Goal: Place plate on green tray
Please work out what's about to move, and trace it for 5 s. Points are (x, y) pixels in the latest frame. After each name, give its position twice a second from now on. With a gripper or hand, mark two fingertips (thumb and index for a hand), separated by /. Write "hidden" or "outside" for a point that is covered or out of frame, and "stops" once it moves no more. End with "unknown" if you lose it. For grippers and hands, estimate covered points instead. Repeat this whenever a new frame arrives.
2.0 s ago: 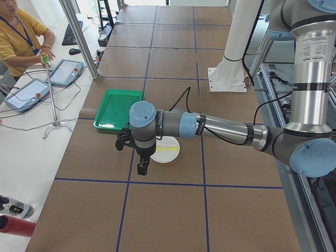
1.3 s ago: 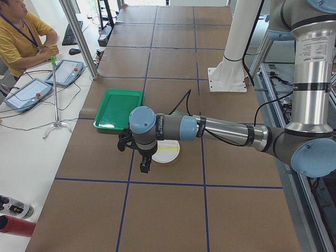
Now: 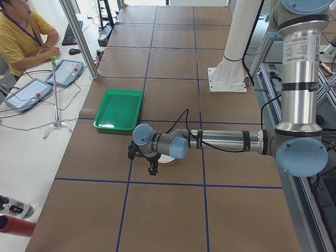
white plate: (165, 149) (165, 148) (164, 148) (164, 147) (164, 147) (164, 147) (164, 147) (164, 146) (164, 143) (160, 138) (149, 126)
robot's left gripper: (156, 172)/(159, 155) (160, 171)/(161, 155) (164, 170)/(165, 155) (166, 170)/(166, 155) (163, 170)/(164, 155) (163, 170)/(163, 156) (164, 167)/(164, 160) (164, 164)/(164, 163) (164, 160)/(164, 159) (163, 153)/(163, 152) (161, 140)/(161, 140)

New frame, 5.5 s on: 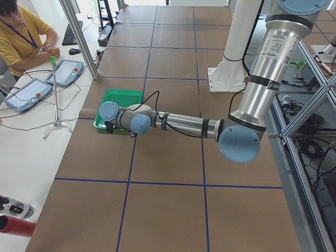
white plate: (139, 115) (128, 111) (121, 109) (118, 108) (117, 107) (118, 106) (121, 109) stops
hand (person's right) on the left: (56, 49)/(60, 52) (57, 47)/(60, 51) (55, 44)/(58, 47) (51, 40)/(54, 43) (41, 31)/(44, 32) (26, 20)/(28, 17) (23, 18)/(25, 14) (26, 19)/(29, 15) (30, 21)/(33, 18) (34, 23)/(37, 20) (32, 22)/(35, 20)
hand (person's left) on the right: (43, 48)/(45, 52) (35, 48)/(38, 53) (32, 47)/(35, 53) (31, 47)/(33, 52) (32, 48)/(35, 53) (35, 50)/(38, 55) (36, 50)/(39, 55) stops
robot's left gripper: (141, 130)/(140, 129) (126, 124)/(125, 124) (122, 119)/(122, 119) (118, 119)/(118, 118) (115, 117)/(115, 116) (117, 115)/(117, 115) (123, 117)/(123, 117) (126, 122)/(125, 117) (124, 126)/(123, 113) (128, 140)/(129, 125) (138, 168)/(140, 151)

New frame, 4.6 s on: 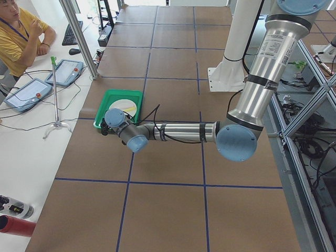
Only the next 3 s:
hand (person's right) on the left: (35, 23)/(38, 20) (31, 22)/(34, 19) (34, 24)/(38, 23) (43, 38)/(48, 39) (46, 51)/(50, 53) (43, 53)/(47, 56) (41, 55)/(45, 59)
robot's left gripper: (130, 146)/(132, 131) (138, 172)/(140, 155) (129, 185)/(134, 166) (132, 186)/(136, 167) (133, 181)/(137, 162) (133, 179)/(137, 160) (133, 176)/(137, 158)

